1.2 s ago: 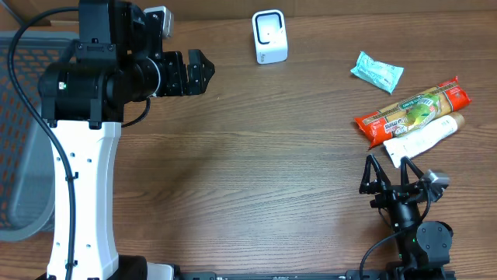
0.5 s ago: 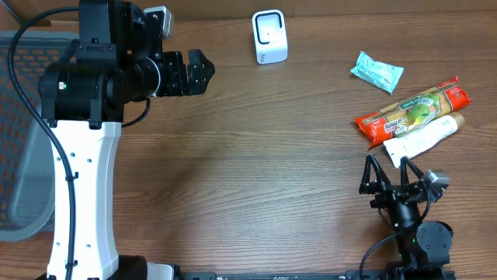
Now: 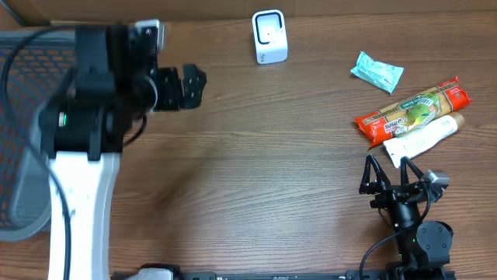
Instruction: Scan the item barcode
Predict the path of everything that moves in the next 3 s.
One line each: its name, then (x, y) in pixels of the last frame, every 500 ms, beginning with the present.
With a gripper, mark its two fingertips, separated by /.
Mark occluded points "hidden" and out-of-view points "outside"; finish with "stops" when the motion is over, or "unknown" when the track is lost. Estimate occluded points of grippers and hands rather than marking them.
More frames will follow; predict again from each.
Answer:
robot's left gripper: (156, 77)/(202, 76) (131, 118)/(181, 124) (149, 150)/(195, 160) (159, 158)/(200, 170) stops

